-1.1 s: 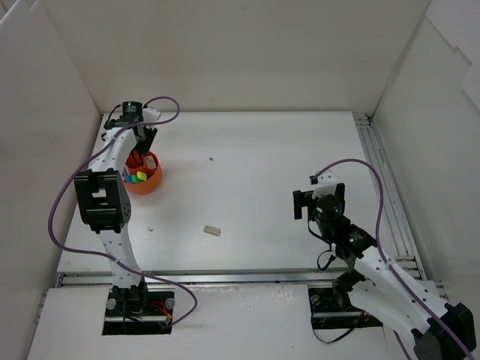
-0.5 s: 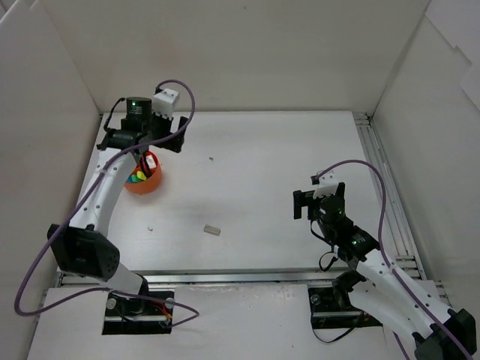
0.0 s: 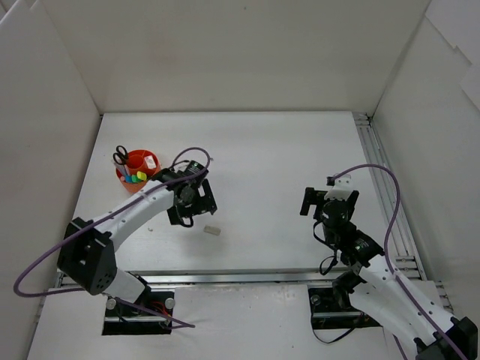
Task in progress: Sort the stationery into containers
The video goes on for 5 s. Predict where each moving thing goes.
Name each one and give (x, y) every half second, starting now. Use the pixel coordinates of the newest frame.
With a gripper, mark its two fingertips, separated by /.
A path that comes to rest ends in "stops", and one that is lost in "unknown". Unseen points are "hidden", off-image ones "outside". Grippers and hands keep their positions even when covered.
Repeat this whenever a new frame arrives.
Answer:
grey eraser: (212, 230) (212, 230) hidden hidden hidden hidden hidden hidden (113, 154) (114, 160) (118, 168)
yellow highlighter: (142, 176) (142, 176) hidden hidden hidden (142, 176) (147, 172) (150, 167) (152, 162) stops
green highlighter: (135, 178) (135, 178) hidden hidden hidden (136, 178) (143, 176) (148, 172) (152, 167) stops
blue highlighter: (129, 179) (129, 179) hidden hidden hidden (130, 179) (138, 179) (144, 176) (149, 172) stops
white labelled eraser: (150, 162) (150, 162) hidden hidden hidden (149, 162) (146, 159) (142, 158) stops
robot's left gripper: (185, 222)/(211, 213) (206, 238)/(224, 224) (210, 225)/(212, 224) (167, 125)/(169, 125) (143, 134)/(145, 135) (145, 147)/(146, 148) (136, 151)/(138, 152) (128, 152)/(130, 154) (117, 149)/(119, 150) (115, 152)/(117, 152) (111, 165)/(114, 164)

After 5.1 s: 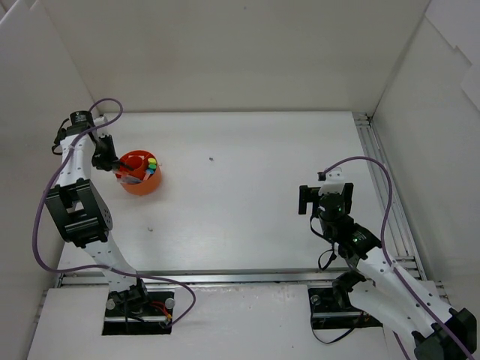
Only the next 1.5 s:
black-handled scissors: (125, 165) (127, 165) (129, 164) (139, 161)
robot's left gripper: (115, 169)/(117, 168) (117, 168)/(120, 167) (114, 168)/(123, 166) (56, 141)/(85, 127)

